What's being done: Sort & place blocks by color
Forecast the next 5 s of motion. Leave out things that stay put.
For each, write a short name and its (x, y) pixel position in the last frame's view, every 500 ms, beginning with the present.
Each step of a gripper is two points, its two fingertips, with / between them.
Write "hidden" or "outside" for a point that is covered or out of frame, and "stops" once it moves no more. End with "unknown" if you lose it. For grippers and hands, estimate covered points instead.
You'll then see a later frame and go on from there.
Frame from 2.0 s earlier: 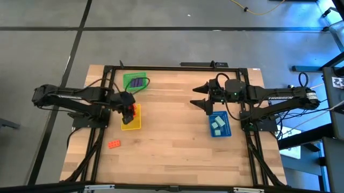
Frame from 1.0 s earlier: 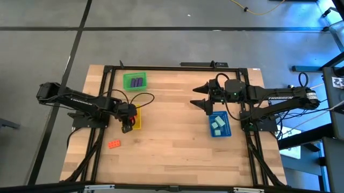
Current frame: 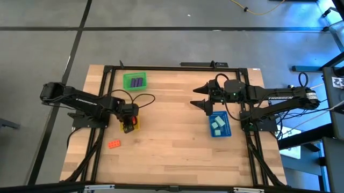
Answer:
robot's left gripper: (130, 122)/(132, 126) (131, 121)/(133, 126) (131, 117)/(133, 125) (145, 90)/(147, 99) (139, 82)/(140, 92) (140, 84)/(141, 94) (130, 120)/(131, 130) (114, 134)/(115, 143) (114, 137)/(115, 146) (114, 139)/(116, 148) (114, 141)/(115, 145)

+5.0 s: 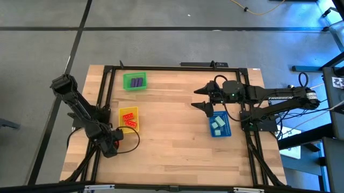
orange brick: (114, 144) (138, 140) (160, 99) (165, 97) (165, 98) (165, 98) (164, 99) (156, 102) (140, 116) (134, 121) (131, 124)
robot's left gripper: (114, 141)/(115, 145) (139, 141)/(139, 146) (166, 95)/(166, 100) (167, 95)/(167, 100) (167, 95)/(167, 100) (167, 96)/(167, 100) (167, 97)/(167, 101) (161, 96)/(161, 101) (136, 117)/(137, 121) (128, 119)/(130, 123) (128, 118)/(129, 124)
robot's right gripper: (191, 104)/(194, 93) (192, 107)/(194, 95) (191, 106)/(191, 93) (190, 104)/(191, 90) (190, 104)/(191, 90) (190, 104)/(191, 91) (191, 104)/(191, 92) (202, 101)/(202, 101) (203, 100)/(203, 100) (201, 102)/(201, 102) (201, 103)/(201, 103)

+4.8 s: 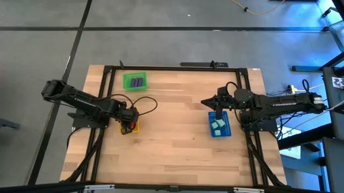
robot's left gripper: (129, 119)/(130, 123) (128, 119)/(129, 127) (131, 118)/(132, 126) (133, 117)/(134, 125) (134, 114)/(135, 123) (131, 114)/(133, 123) (143, 104)/(145, 112) (145, 87)/(146, 93) (142, 94)/(142, 94) (133, 95)/(133, 95) (133, 100)/(133, 100)
robot's right gripper: (201, 102)/(201, 102) (201, 103)/(201, 103) (201, 104)/(201, 104) (199, 106)/(199, 106) (164, 121)/(164, 121) (144, 127)/(144, 127) (174, 115)/(174, 115) (199, 100)/(199, 100) (202, 98)/(202, 98) stops

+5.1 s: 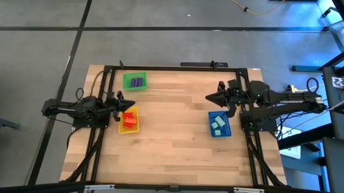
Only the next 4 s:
robot's right gripper: (205, 98)/(205, 98) (214, 96)/(214, 96) (218, 103)/(218, 103) (214, 106)/(214, 106) stops

